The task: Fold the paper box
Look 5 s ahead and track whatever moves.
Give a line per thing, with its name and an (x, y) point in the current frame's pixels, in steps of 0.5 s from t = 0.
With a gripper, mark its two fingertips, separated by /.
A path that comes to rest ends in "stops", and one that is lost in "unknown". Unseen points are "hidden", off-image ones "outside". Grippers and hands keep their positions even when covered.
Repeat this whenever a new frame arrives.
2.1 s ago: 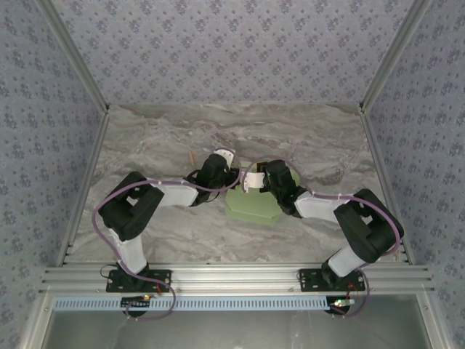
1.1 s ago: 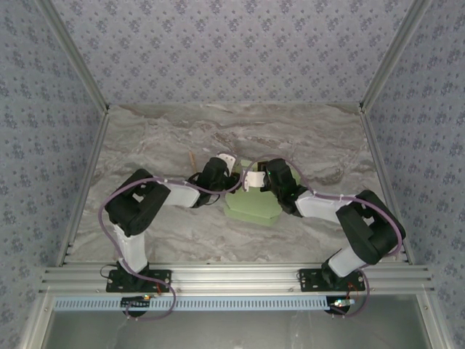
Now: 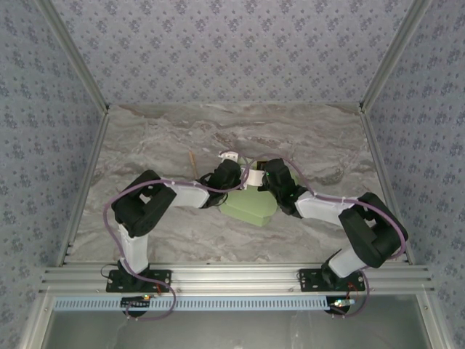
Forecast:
light green paper box: (255, 190) (255, 189) (255, 190) (254, 193) (253, 193) (253, 191) (251, 190) (247, 188) (245, 187) stops
robot's left gripper: (234, 170)/(237, 170) (235, 168)/(238, 168) (233, 168)/(241, 170) (230, 170)/(240, 173) (235, 171)/(239, 172) (234, 168)/(236, 169) (236, 165)/(237, 166) (228, 168)/(230, 168) (223, 167)/(225, 167) stops
robot's right gripper: (257, 165)/(257, 165) (257, 165)/(257, 164) (259, 164)/(259, 164) (258, 167)/(258, 167) (257, 167)/(257, 167) (256, 166)/(256, 166) (256, 165)/(256, 165) (255, 172)/(257, 166) (258, 168)/(268, 156) (257, 159)/(273, 157) (251, 160)/(265, 162)

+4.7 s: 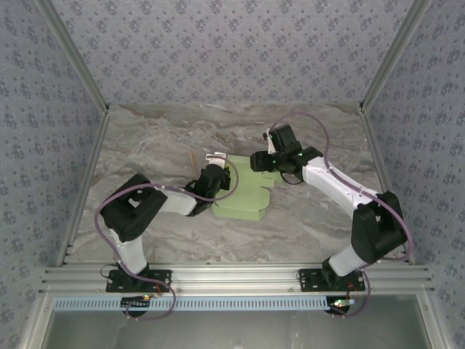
light green paper box: (244, 187) (243, 187) (243, 187) (243, 187) (243, 187) (243, 182) (243, 181) (240, 180) (242, 178) stops
robot's right gripper: (254, 162)/(270, 161) (251, 160)/(263, 163) (255, 160)/(261, 164) (257, 158)/(265, 164) (265, 177)/(279, 182) (262, 180)/(277, 186) (262, 172)/(274, 177) (264, 174)/(272, 176) (266, 170)/(272, 171) stops

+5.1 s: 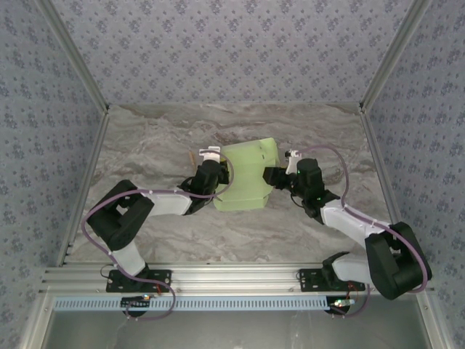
light green paper box: (243, 176) (243, 180) (243, 182) (242, 183) (243, 183) (243, 181) (241, 181) (240, 182) (237, 180) (233, 178) (233, 179)
robot's left gripper: (221, 161)/(223, 161) (222, 160)/(223, 161) (222, 165)/(223, 165) (222, 165)/(223, 165) (222, 165)/(223, 165) (222, 165)/(223, 165) (221, 165)/(223, 165) (220, 164)/(221, 164) (214, 162)/(215, 162) stops
robot's right gripper: (264, 169)/(273, 169) (263, 168)/(271, 168) (270, 172)/(283, 173) (262, 181)/(276, 182) (263, 176)/(278, 179) (258, 173)/(270, 174) (252, 177)/(261, 176) (252, 178)/(260, 178) (274, 166)/(286, 163) (274, 158)/(281, 156) (261, 161)/(265, 158)

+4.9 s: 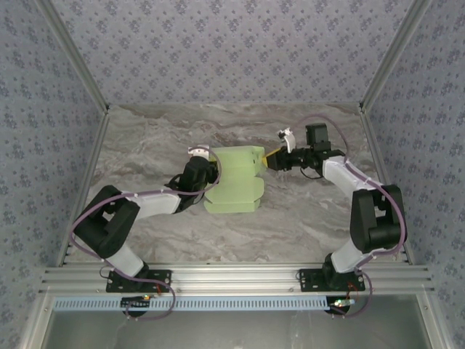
light green paper box: (233, 179) (233, 179) (234, 179) (235, 178) (238, 177) (239, 177) (234, 179) (227, 180) (225, 189) (223, 200) (228, 196)
robot's left gripper: (212, 162)/(214, 162) (213, 163)/(214, 163) (213, 164)/(214, 164) (214, 164)/(215, 164) (214, 165)/(215, 165) (216, 165)/(217, 165) (214, 166)/(216, 166) (208, 167)/(209, 167) (212, 178)/(214, 179) (210, 195)/(211, 196) (217, 182)/(223, 187)
robot's right gripper: (263, 160)/(267, 157) (256, 163)/(258, 160) (252, 163)/(258, 158) (251, 161)/(256, 157) (252, 156)/(256, 155) (258, 156)/(263, 155) (246, 163)/(260, 159) (246, 162)/(265, 155) (257, 160)/(274, 157) (262, 175)/(279, 173) (267, 183)/(285, 181)

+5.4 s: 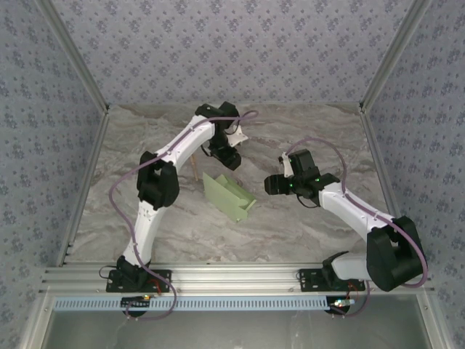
light green paper box: (228, 196) (228, 196) (229, 195) (231, 193) (229, 194) (229, 194) (228, 193) (226, 186) (232, 178) (240, 178) (239, 180)
robot's left gripper: (225, 162)/(233, 169) (171, 161)/(183, 161) (193, 205)/(200, 203) (205, 196)/(210, 194) (211, 178)/(217, 177) (203, 172)/(209, 170) (200, 174)/(206, 172) (198, 179)/(204, 177) (198, 180)/(204, 178) (198, 180)/(204, 178) (195, 177)/(201, 175)
robot's right gripper: (268, 184)/(285, 183) (262, 186)/(278, 183) (254, 190)/(268, 185) (257, 200)/(270, 196) (260, 195)/(273, 193) (245, 180)/(254, 176) (242, 186)/(245, 184) (247, 187)/(249, 186) (256, 182)/(259, 181) (262, 183)/(270, 182) (256, 183)/(266, 182)

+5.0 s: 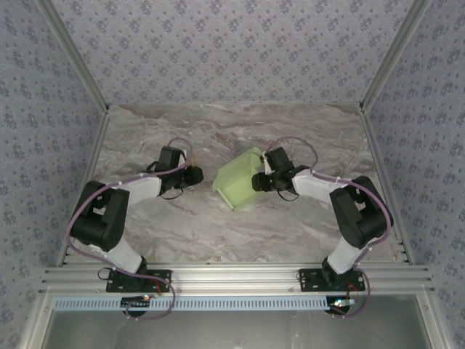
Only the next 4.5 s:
thin wooden stick: (194, 166) (194, 166) (194, 166) (193, 167) (193, 171) (216, 183) hidden hidden hidden (237, 187)
robot's left gripper: (195, 177)/(201, 176) (182, 172)/(192, 169) (182, 165)/(194, 163) (191, 167)/(196, 167) (183, 177)/(185, 177) (223, 192)/(225, 193) (243, 190)/(244, 192) (238, 185)/(241, 191) (229, 179)/(237, 188) (183, 175)/(196, 176)
robot's right gripper: (256, 183)/(266, 182) (254, 190)/(265, 189) (259, 187)/(271, 186) (263, 190)/(275, 189) (268, 188)/(281, 187) (278, 181)/(292, 182) (285, 180)/(299, 182) (285, 182)/(299, 184) (265, 189)/(279, 187) (251, 191)/(263, 190)

